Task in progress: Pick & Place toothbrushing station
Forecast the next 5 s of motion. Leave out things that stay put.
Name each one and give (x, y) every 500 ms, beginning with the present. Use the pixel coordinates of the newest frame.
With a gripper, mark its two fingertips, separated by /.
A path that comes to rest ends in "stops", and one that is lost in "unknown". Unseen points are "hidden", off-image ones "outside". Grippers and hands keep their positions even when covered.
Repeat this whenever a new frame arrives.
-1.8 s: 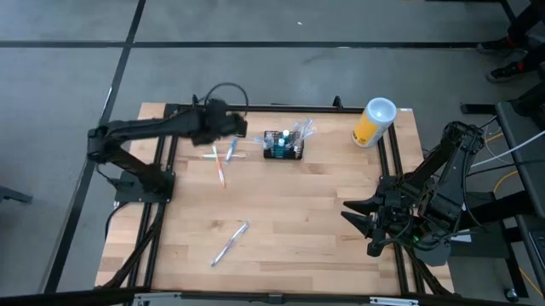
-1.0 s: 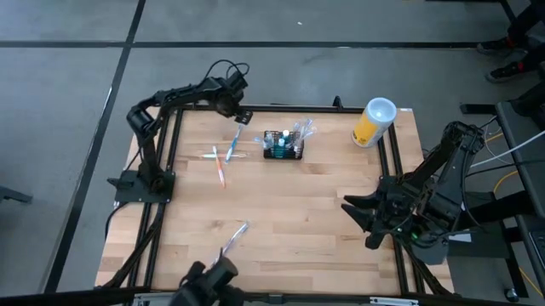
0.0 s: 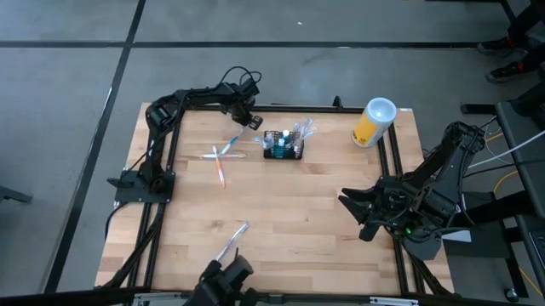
blue toothbrush: (232, 141) (253, 110) (273, 112) (271, 119) (272, 129) (272, 120) (272, 126) stops
robot's left gripper: (247, 124)/(248, 124) (263, 80)/(263, 80) (280, 86)/(280, 86) (270, 100)/(270, 101) (275, 112)/(275, 112) (273, 98)/(273, 98) (276, 109)/(277, 110) (275, 117)/(277, 118) (275, 107)/(281, 112) (272, 107)/(279, 111) (270, 107)/(277, 112)

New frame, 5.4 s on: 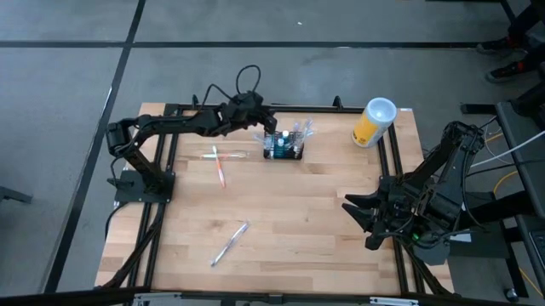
blue toothbrush: (272, 127) (273, 126) (275, 125) (276, 125) (275, 130) (275, 135) (274, 137) stops
robot's left gripper: (271, 107)/(276, 110) (273, 108)/(277, 111) (276, 103)/(277, 103) (283, 107)/(283, 107) (283, 109)/(283, 109) (283, 121)/(283, 121) (279, 128)/(279, 128) (275, 124)/(280, 129) (234, 118)/(242, 124) (229, 151)/(230, 160) (244, 149)/(245, 159)

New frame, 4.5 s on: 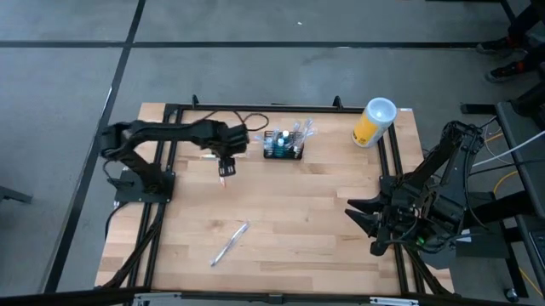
white toothbrush: (224, 156) (224, 156) (224, 156) (224, 156) (224, 156) (224, 156) (225, 158) (227, 164) (229, 182) (231, 193) (232, 194)
orange toothbrush: (219, 167) (219, 167) (219, 167) (219, 167) (219, 167) (219, 167) (220, 168) (221, 172) (224, 191) (225, 204) (226, 205)
robot's left gripper: (229, 151)/(230, 160) (244, 149)/(245, 159) (244, 152)/(245, 159) (243, 146)/(245, 154) (237, 146)/(240, 152) (235, 149)/(242, 152) (236, 148)/(244, 151) (237, 155)/(245, 159) (240, 182)/(248, 186) (243, 191)/(251, 196) (243, 195)/(251, 200)

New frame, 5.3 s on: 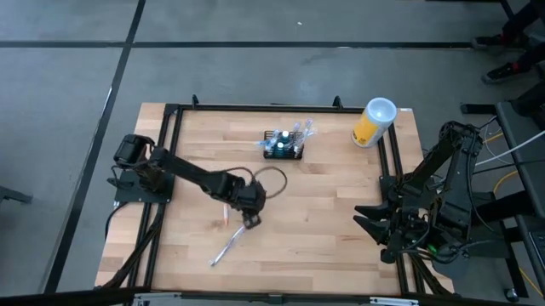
white toothbrush: (232, 194) (232, 194) hidden hidden hidden hidden (302, 142) (307, 135) stops
orange toothbrush: (226, 205) (226, 205) (226, 205) (226, 205) (234, 209) (242, 213) (248, 216) stops
robot's left gripper: (252, 202)/(256, 211) (256, 198)/(253, 208) (257, 199)/(253, 209) (255, 202)/(253, 209) (264, 203)/(264, 203) (299, 160)/(299, 161) (308, 121)/(308, 121) (318, 121)/(318, 121) (319, 120)/(319, 120) (317, 118)/(317, 118) (313, 126)/(313, 126)

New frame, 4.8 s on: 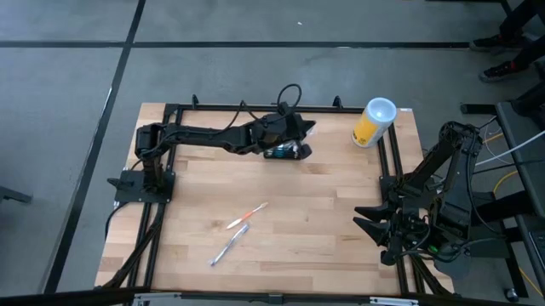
orange toothbrush: (247, 215) (247, 215) (247, 215) (247, 215) (247, 215) (247, 215) (254, 207) (271, 187) (288, 167) (299, 152) (300, 147)
robot's left gripper: (316, 121)/(316, 121) (311, 135)/(311, 135) (310, 127)/(313, 134) (271, 172)/(274, 183) (254, 209)/(259, 217) (259, 202)/(265, 209) (259, 203)/(264, 210) (261, 209)/(262, 210) (292, 187)/(293, 187) (306, 130)/(306, 130) (310, 116)/(310, 117)
robot's right gripper: (354, 218)/(355, 209) (354, 218)/(355, 209) (354, 218)/(355, 209) (354, 220)/(355, 211) (353, 224)/(354, 214) (354, 227)/(354, 217) (361, 227)/(361, 217) (362, 227)/(363, 217) (363, 226)/(363, 216) (363, 226)/(363, 216) (362, 221)/(362, 212)

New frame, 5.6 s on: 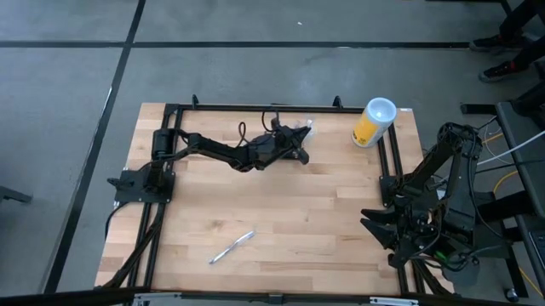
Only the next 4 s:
purple toothbrush: (232, 247) (232, 247) (232, 247) (232, 247) (232, 247) (232, 247) (235, 246) (252, 234) (277, 203)
robot's left gripper: (311, 126)/(311, 126) (307, 129)/(309, 132) (306, 124)/(313, 130) (281, 148)/(286, 158) (227, 221)/(233, 228) (248, 229)/(254, 237) (250, 229)/(253, 233) (275, 217)/(275, 218) (281, 176)/(281, 176)
robot's right gripper: (361, 219)/(361, 211) (361, 219)/(362, 211) (361, 219)/(362, 211) (361, 220)/(362, 210) (360, 221)/(361, 212) (360, 223)/(360, 214) (360, 224)/(360, 214) (350, 225)/(351, 216) (316, 212)/(318, 203)

